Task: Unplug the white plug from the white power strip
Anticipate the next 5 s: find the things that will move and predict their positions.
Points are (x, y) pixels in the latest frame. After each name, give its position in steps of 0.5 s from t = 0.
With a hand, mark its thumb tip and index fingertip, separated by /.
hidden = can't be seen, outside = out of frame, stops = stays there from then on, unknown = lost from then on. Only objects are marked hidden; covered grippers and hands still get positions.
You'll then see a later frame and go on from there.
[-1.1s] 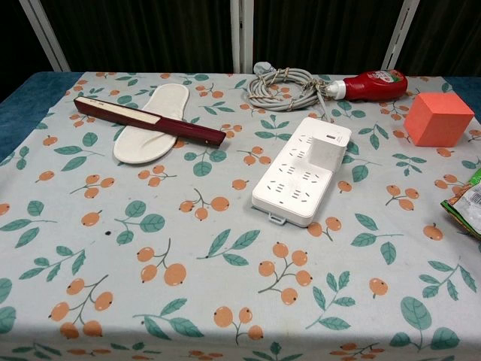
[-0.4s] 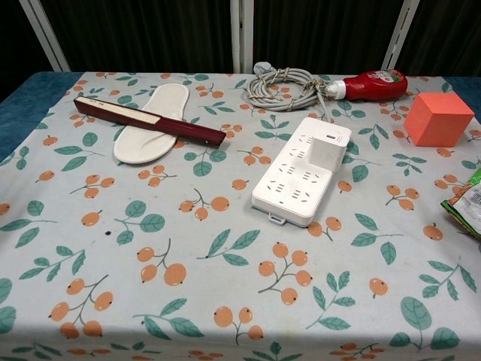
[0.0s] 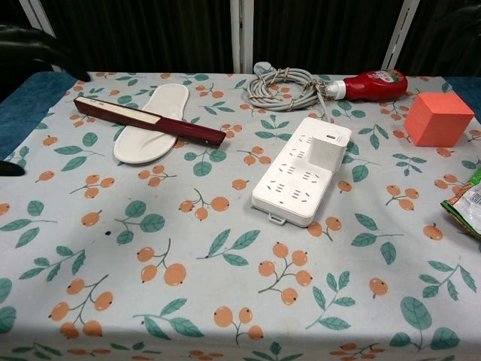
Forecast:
white plug adapter: (328, 149) (328, 149) (328, 149) (328, 149) (329, 147) (330, 147) (332, 146) (335, 146) (338, 143) (342, 133) (369, 131)
left robot hand: (23, 171)/(89, 79) (189, 226)/(277, 151) (229, 251)/(305, 193) (241, 257)/(312, 199) (243, 256)/(312, 197) (244, 256)/(312, 196) (247, 258)/(313, 196) (252, 255)/(316, 192) (256, 250)/(318, 186) (254, 246)/(315, 183) (229, 208)/(287, 140)
right robot hand: outside (358, 121)/(301, 62) (341, 145)/(288, 95) (333, 159)/(286, 120) (331, 160)/(303, 143) (330, 160)/(309, 149) (332, 159)/(310, 147) (335, 158)/(313, 146) (338, 155)/(317, 142) (342, 145)/(320, 131) (368, 142)/(347, 129)

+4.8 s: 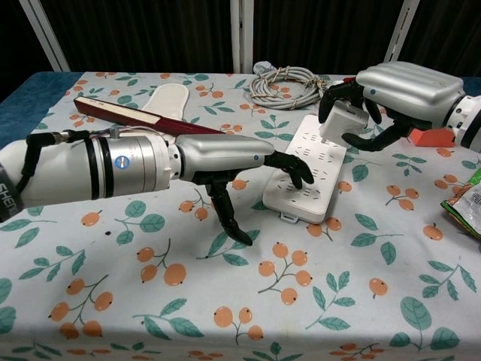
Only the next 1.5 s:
white plug adapter: (343, 124) (399, 139) (383, 140) (374, 141)
left robot hand: (251, 244)/(312, 182) (204, 168)/(258, 91) outside outside
right robot hand: (343, 137)/(322, 122) (398, 147)/(377, 137) outside outside

